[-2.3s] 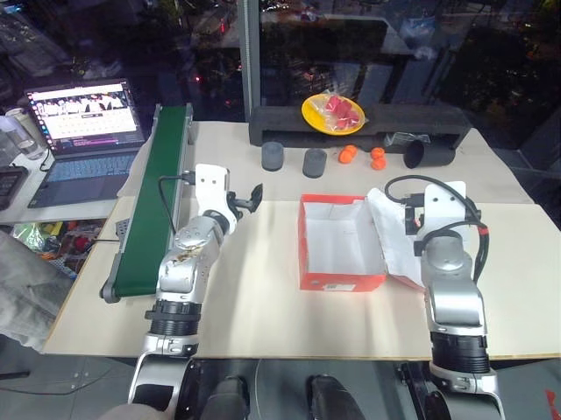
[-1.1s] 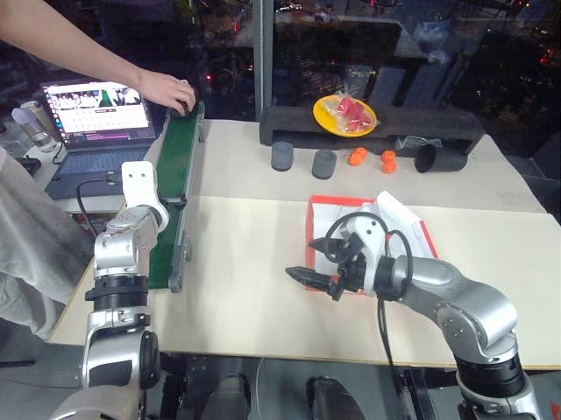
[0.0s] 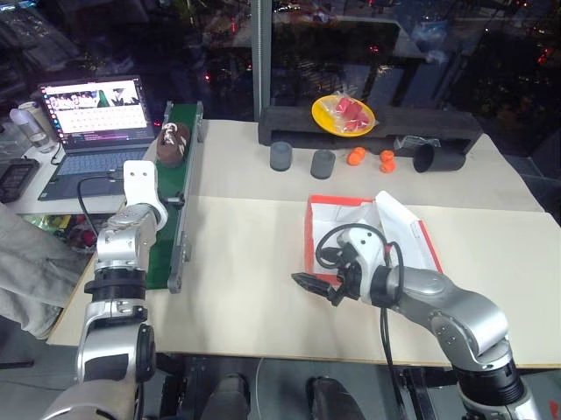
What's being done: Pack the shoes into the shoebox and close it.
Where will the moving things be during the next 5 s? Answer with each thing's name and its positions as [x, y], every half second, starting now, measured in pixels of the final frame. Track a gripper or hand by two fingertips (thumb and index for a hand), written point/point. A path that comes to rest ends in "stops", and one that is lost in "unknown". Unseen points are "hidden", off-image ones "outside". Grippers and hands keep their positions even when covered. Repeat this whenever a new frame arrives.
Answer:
brown shoe with pink laces: [173, 144] [171, 163] [170, 184] [255, 153] [301, 133] [303, 145] [301, 149] [300, 148] [292, 165] [306, 162] [313, 163]
left gripper: [145, 192]/[180, 195] [147, 190]/[178, 192] [153, 187]/[178, 189] [248, 168]/[262, 172] [298, 154]/[310, 158] [299, 163]/[311, 168] [297, 167]/[309, 172] [295, 165]/[307, 171] [287, 178]/[298, 185] [301, 176]/[314, 184] [307, 177]/[321, 186]
right gripper: [316, 253]/[291, 276] [317, 249]/[291, 270] [318, 243]/[292, 262] [312, 197]/[299, 196] [314, 166]/[309, 153] [314, 172]/[309, 160] [312, 173]/[307, 161] [313, 171]/[306, 158] [323, 171]/[319, 150] [318, 173]/[317, 150] [322, 168]/[322, 149]

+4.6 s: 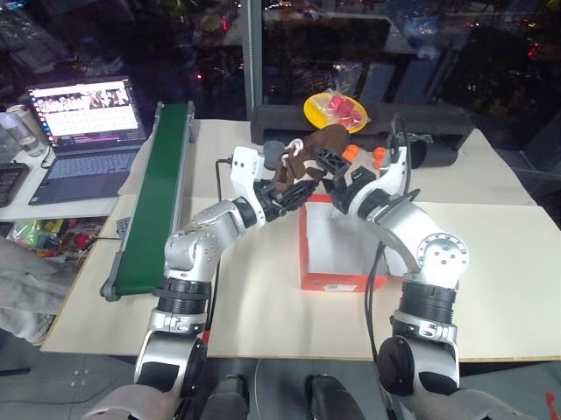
brown shoe with pink laces: [310, 159] [314, 164] [339, 194] [355, 242] [359, 265] stops
brown shoe with pink laces: hidden hidden hidden hidden hidden hidden [181, 94] [181, 108] [177, 126] [171, 147] [166, 169]
red shoebox with hinged lid: [355, 243] [355, 243] [355, 243] [358, 253] [362, 260] stops
left gripper: [305, 174]/[318, 182] [308, 178]/[322, 187] [296, 197]/[319, 213] [292, 206]/[318, 224] [256, 192]/[285, 204] [171, 180]/[206, 185] [133, 184]/[169, 187] [136, 184]/[172, 187] [142, 176]/[178, 180] [143, 176]/[176, 181] [149, 188]/[174, 194]
right gripper: [316, 173]/[316, 150] [323, 166]/[323, 149] [345, 188]/[350, 175] [350, 221]/[359, 215] [354, 209]/[377, 200] [326, 213]/[326, 224] [302, 228]/[279, 255] [303, 223]/[279, 250] [306, 221]/[281, 244] stops
hand on the left: outside outside outside outside outside outside [187, 119]/[194, 112] [149, 143]/[157, 136] [39, 192]/[49, 184] outside outside

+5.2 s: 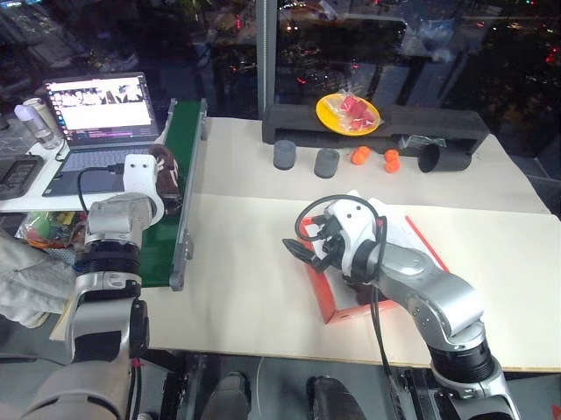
brown shoe with pink laces: [164, 178] [165, 182] [210, 194] [207, 194] [208, 191] [210, 186] [215, 181] [225, 171] [247, 150] [271, 158] [294, 166]
left gripper: [151, 193]/[174, 199] [153, 192]/[173, 198] [219, 123]/[231, 119] [193, 181]/[225, 182] [199, 189]/[232, 193] [206, 191]/[233, 198] [214, 191]/[235, 199] [223, 189]/[238, 195] [239, 180]/[249, 183] [256, 189]/[264, 193] [272, 198]/[279, 203]
right gripper: [309, 219]/[282, 240] [309, 218]/[282, 239] [312, 178]/[300, 157] [319, 192]/[310, 178] [326, 199]/[308, 187] [330, 203]/[310, 192] [332, 204]/[311, 194] [333, 204]/[312, 194] [330, 203]/[311, 191] [316, 196]/[301, 178] [301, 190]/[290, 166]
hand on the left: outside outside outside [24, 171]/[39, 167] [38, 169]/[58, 165] [43, 167]/[70, 163] [46, 171]/[73, 169] [59, 178]/[81, 181] [61, 187]/[80, 191] [49, 196]/[66, 195] [37, 204]/[52, 198]

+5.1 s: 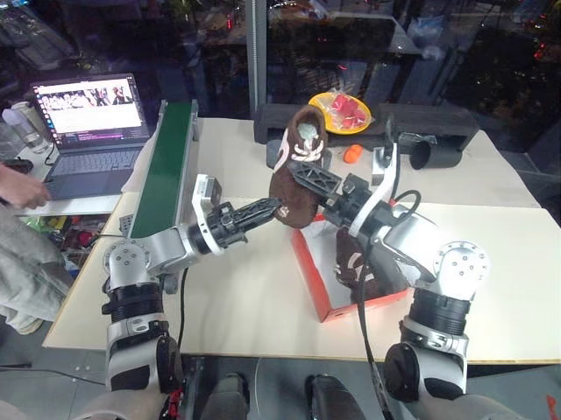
brown shoe with pink laces: [299, 167] [326, 166] [336, 222] [327, 256] [326, 256] [325, 255] [323, 255] [322, 255] [321, 255] hidden hidden
red shoebox with hinged lid: [363, 261] [363, 261] [363, 261] [362, 257] [362, 256] [362, 256] [362, 256] [361, 255] [358, 251] [347, 249] [336, 248]
grey handheld controller: hidden hidden hidden hidden hidden hidden hidden [16, 358] [42, 271] hidden hidden
left gripper: [275, 200]/[282, 205] [273, 218]/[283, 226] [273, 233]/[284, 246] [276, 234]/[287, 249] [283, 238]/[292, 256] [293, 246]/[300, 267] [308, 255]/[312, 279] [310, 254]/[314, 278] [313, 247]/[316, 270] [308, 244]/[312, 266] [303, 241]/[308, 263]
right gripper: [298, 189]/[288, 164] [323, 183]/[315, 167] [333, 229]/[337, 215] [319, 256]/[337, 244] [366, 239]/[362, 248] [421, 235]/[396, 263] [440, 291]/[427, 315] [431, 280]/[432, 309] [425, 267]/[422, 283] [403, 250]/[394, 270] [381, 233]/[366, 258]

